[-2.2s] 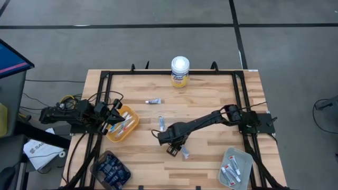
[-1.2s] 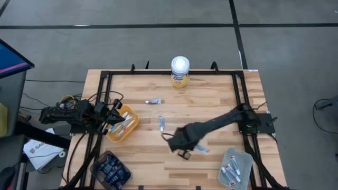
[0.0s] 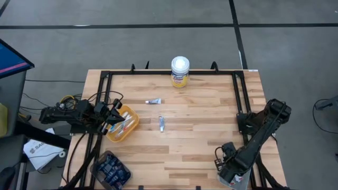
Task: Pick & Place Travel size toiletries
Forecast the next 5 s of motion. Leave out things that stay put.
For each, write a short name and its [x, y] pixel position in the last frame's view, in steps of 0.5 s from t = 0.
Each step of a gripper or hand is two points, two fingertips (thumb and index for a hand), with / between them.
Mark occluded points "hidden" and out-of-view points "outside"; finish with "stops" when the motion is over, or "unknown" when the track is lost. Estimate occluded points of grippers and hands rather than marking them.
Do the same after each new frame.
robot's left gripper: [124, 120]/[124, 120] [124, 120]/[124, 120] [124, 119]/[124, 120] [124, 119]/[124, 120] [124, 119]/[124, 120] [124, 119]/[124, 120] [124, 119]/[124, 120] [124, 120]/[124, 120] [128, 121]/[128, 121] [124, 93]/[124, 93] [116, 77]/[116, 77]
robot's right gripper: [231, 162]/[233, 162] [223, 164]/[230, 161] [180, 118]/[185, 112] [158, 98]/[161, 93] [157, 100]/[161, 95] [153, 100]/[155, 94] [155, 100]/[156, 91] [154, 100]/[156, 91] [172, 80]/[173, 68] [218, 71]/[219, 57] [240, 76]/[237, 60]

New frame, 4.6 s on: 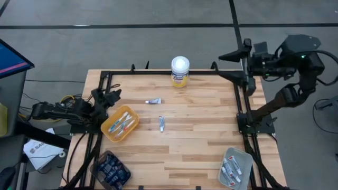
small toothpaste tube: [154, 101] [154, 101] [154, 101] [154, 101] [154, 101] [156, 101] [154, 100] [152, 101] [152, 101] [157, 96] [171, 94]
robot's left gripper: [122, 91]/[122, 91] [125, 77]/[125, 77] [147, 100]/[149, 103] [147, 98]/[149, 104] [147, 101]/[150, 107] [149, 104]/[150, 105] [153, 104]/[153, 106] [149, 105]/[149, 107] [149, 105]/[149, 107] [149, 105]/[149, 107] [132, 91]/[133, 97]
robot's right gripper: [220, 74]/[220, 59] [242, 76]/[238, 60] [240, 87]/[235, 72] [241, 90]/[236, 75] [240, 90]/[235, 75] [231, 91]/[229, 78] [196, 86]/[202, 78] [158, 99]/[162, 92] [154, 102]/[157, 96] [155, 100]/[155, 100] [174, 86]/[174, 86]

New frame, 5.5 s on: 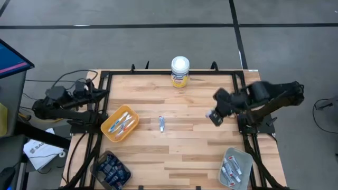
small toothpaste tube: [212, 112] hidden hidden hidden [232, 175] stops
small toothpaste tube: [162, 123] [162, 123] [162, 123] [162, 123] [162, 123] [162, 123] [162, 123] [165, 124] [169, 125] [173, 126] hidden
robot's left gripper: [110, 90]/[110, 90] [124, 101]/[124, 101] [131, 107]/[131, 107] [132, 108]/[132, 108] [133, 111]/[133, 111] stops
robot's right gripper: [212, 111]/[212, 111] [233, 155]/[233, 155] [236, 172]/[236, 172] [234, 177]/[234, 177] [228, 169]/[234, 164] [184, 129]/[189, 127] [159, 121]/[166, 117] [158, 124]/[164, 119] [161, 125]/[163, 123] [171, 124]/[171, 123] [205, 148]/[206, 147]

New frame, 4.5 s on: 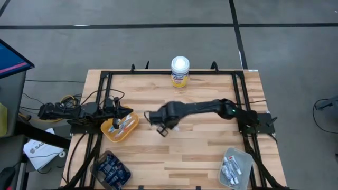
small toothpaste tube: [173, 126] hidden [226, 166] stops
robot's right gripper: [171, 124]/[171, 123] [205, 148]/[206, 147] [238, 163]/[239, 163] [229, 161]/[237, 159] [224, 95]/[227, 92] [245, 71]/[245, 71] [236, 87]/[236, 87] [219, 104]/[219, 104] [213, 111]/[213, 111] stops

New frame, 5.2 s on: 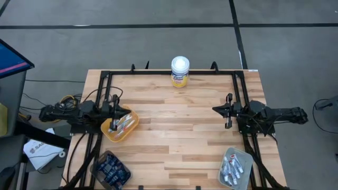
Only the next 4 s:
human hand: outside outside outside [0, 178]/[4, 174] [0, 177]/[8, 172] [0, 175]/[12, 172] [0, 174]/[12, 172] [0, 176]/[11, 173] [0, 177]/[10, 173]

